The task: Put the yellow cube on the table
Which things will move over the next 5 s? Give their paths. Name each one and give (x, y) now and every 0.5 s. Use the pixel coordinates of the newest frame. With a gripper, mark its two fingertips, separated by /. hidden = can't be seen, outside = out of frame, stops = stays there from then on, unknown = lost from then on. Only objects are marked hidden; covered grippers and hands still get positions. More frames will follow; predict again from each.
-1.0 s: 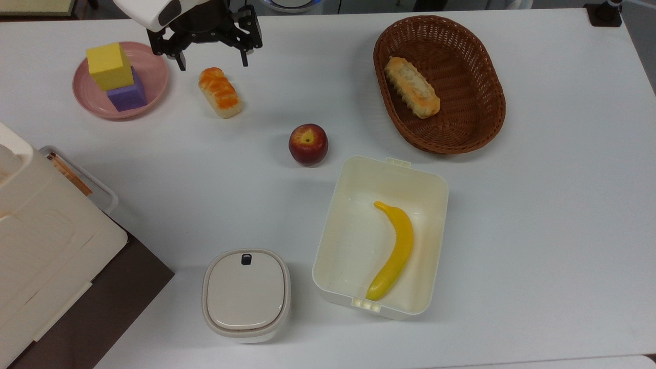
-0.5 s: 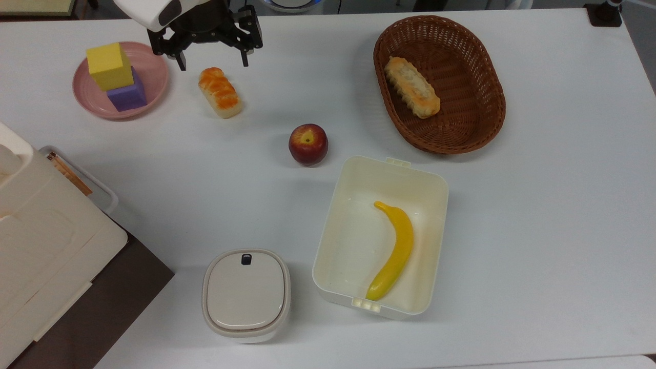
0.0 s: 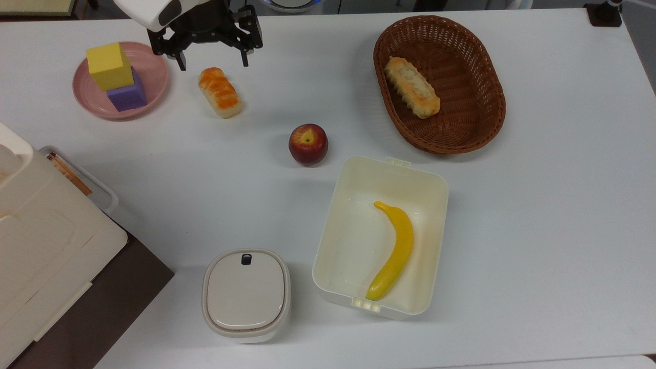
yellow cube: (110, 67) (110, 67) (110, 67) (110, 67) (110, 67) (110, 67) (110, 67) (110, 67) (111, 67) (111, 71) (141, 88)
gripper: (186, 65)/(242, 62) (186, 65)/(243, 62) (187, 66)/(243, 62) (201, 81)/(255, 75) (209, 84)/(259, 75) (171, 74)/(222, 69) (101, 44)/(153, 40) (82, 47)/(129, 42) (86, 61)/(131, 56) (94, 65)/(120, 61) (121, 77)/(149, 73)

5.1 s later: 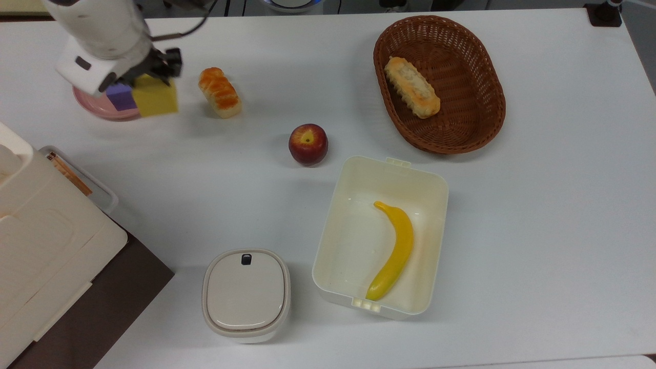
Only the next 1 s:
yellow cube: (154, 94) (214, 165) (231, 196)
gripper: (137, 85)/(165, 82) (158, 105)/(208, 104) (166, 82)/(224, 83)

